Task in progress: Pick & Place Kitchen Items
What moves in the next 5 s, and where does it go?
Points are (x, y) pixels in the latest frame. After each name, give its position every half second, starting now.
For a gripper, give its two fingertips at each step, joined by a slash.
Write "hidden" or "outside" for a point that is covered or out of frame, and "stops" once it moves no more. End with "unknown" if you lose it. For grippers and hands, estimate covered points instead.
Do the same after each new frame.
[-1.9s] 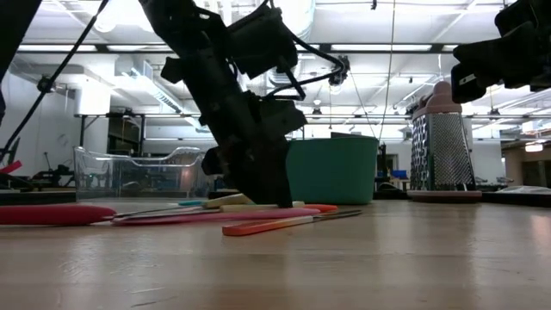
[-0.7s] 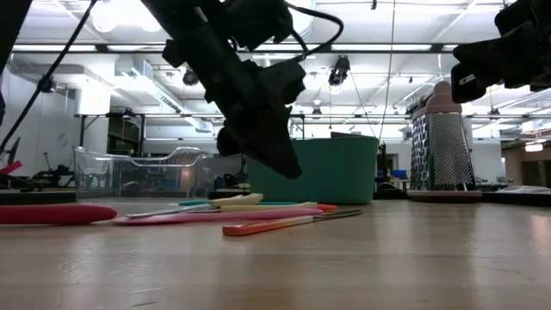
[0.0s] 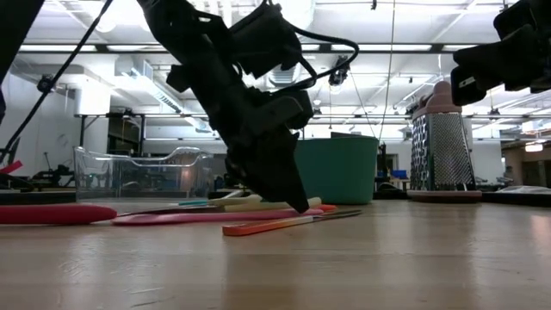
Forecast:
wide knife with wooden handle: (220, 208) (220, 201) (226, 152) (186, 132) (154, 132) (143, 161) (147, 191) (148, 197) stops
slim knife with wooden handle: (195, 206) (198, 205) (219, 204) stops
robot's left gripper: (288, 211)/(298, 207) (291, 211)/(293, 209) (298, 151)/(300, 149) (233, 116)/(235, 116) (189, 139)/(190, 141) (183, 158)/(184, 161) (194, 139)/(197, 142) (246, 112)/(245, 110) (260, 158)/(257, 155) (260, 198)/(256, 199) (263, 163)/(264, 163)

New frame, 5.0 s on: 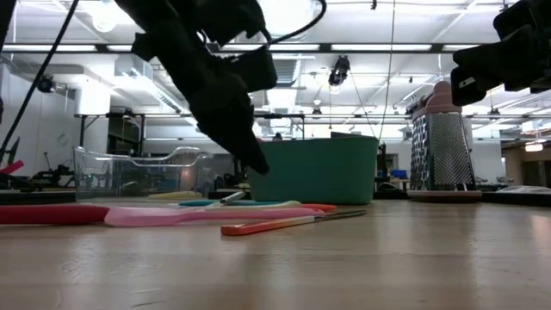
slim knife with wooden handle: (219, 208) (217, 208) (223, 208) (216, 185) (199, 148) (176, 114) (148, 126) (143, 146) (145, 165) (147, 185) (148, 196)
robot's left gripper: (263, 163)/(264, 163) (254, 203)/(255, 205) (253, 220)/(253, 221) (259, 200)/(259, 200) (249, 161)/(249, 161) (209, 111)/(210, 113) (175, 127)/(176, 129) (169, 141)/(172, 144) (186, 129)/(192, 131) (240, 125)/(249, 121) (235, 168)/(254, 165)

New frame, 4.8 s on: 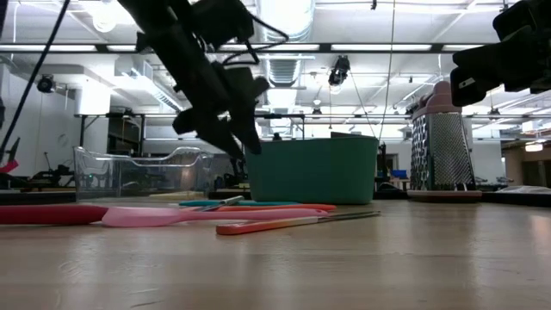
large knife with pale handle: (208, 205) (208, 205) (208, 205) (206, 205) (205, 205) (191, 184) (174, 148) (156, 114) (145, 126) (136, 149) (136, 174)
robot's left gripper: (239, 151)/(256, 147) (224, 186)/(244, 187) (214, 186)/(235, 186) (216, 193)/(237, 192) (220, 200)/(233, 201) (226, 195)/(229, 195) (215, 143)/(218, 142) (191, 100)/(192, 100) (168, 129)/(168, 131) (166, 139)/(167, 143) (175, 131)/(178, 135)

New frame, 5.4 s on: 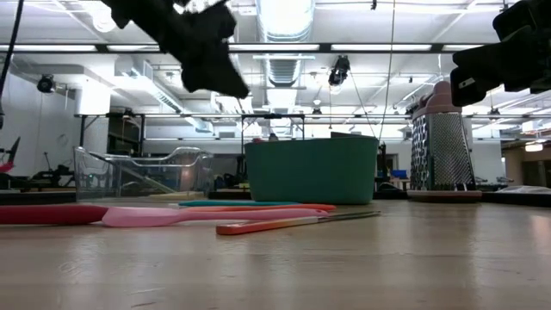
pink silicone spatula: (214, 216) (214, 216) (214, 216) (210, 218) (206, 220) (207, 221) (214, 220) (215, 217) (220, 208) (213, 220) (195, 218)
table knife with orange handle: (298, 222) (298, 222) (298, 222) (301, 223) (304, 223) (307, 224) (309, 224) (309, 224) (309, 224) (351, 227) (351, 227)
robot's left gripper: (241, 93)/(244, 89) (276, 127)/(282, 116) (280, 187)/(288, 186) (273, 222)/(278, 225) (275, 221)/(275, 221) (272, 217)/(272, 216) (290, 188)/(295, 188) (281, 230)/(285, 232) (284, 229)/(284, 229) (293, 208)/(295, 208) (272, 197)/(276, 201)

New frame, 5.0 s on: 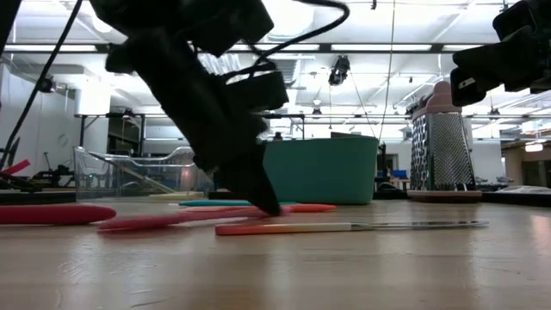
pink silicone spatula: (195, 218) (194, 219) (195, 215) (191, 215) (172, 215) (173, 210) (174, 204) (177, 189) (164, 125) (154, 135) (152, 163)
robot's left gripper: (272, 197)/(276, 201) (252, 207)/(259, 211) (243, 228)/(245, 229) (245, 212)/(246, 213) (203, 139)/(208, 134) (133, 200)/(137, 196) (117, 241)/(113, 248) (139, 202)/(138, 203) (138, 119)/(139, 119) (130, 135)/(131, 136) (131, 147)/(133, 151)

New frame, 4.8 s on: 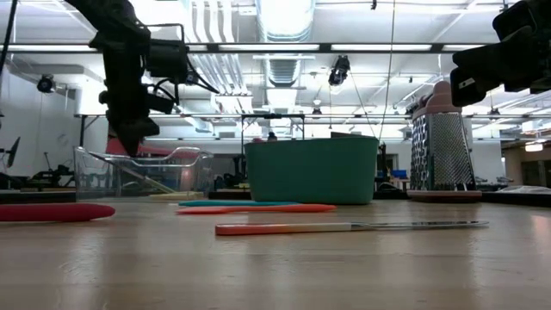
large knife with pale handle: (136, 174) (138, 191) (138, 193) (138, 193) (138, 193) (138, 193) (137, 193) (134, 195) stops
pink silicone spatula: (153, 151) (151, 189) (151, 194) (151, 194) (151, 194) (151, 194) (150, 192) (145, 189) (137, 191) (132, 191) (129, 191)
robot's left gripper: (131, 147)/(132, 149) (137, 140)/(142, 147) (174, 118)/(179, 121) (167, 133)/(176, 132) (164, 161)/(173, 159) (156, 185)/(164, 185) (157, 189)/(162, 189) (156, 183)/(159, 183) (153, 177)/(156, 178) (140, 177)/(143, 178) (118, 180)/(122, 183)

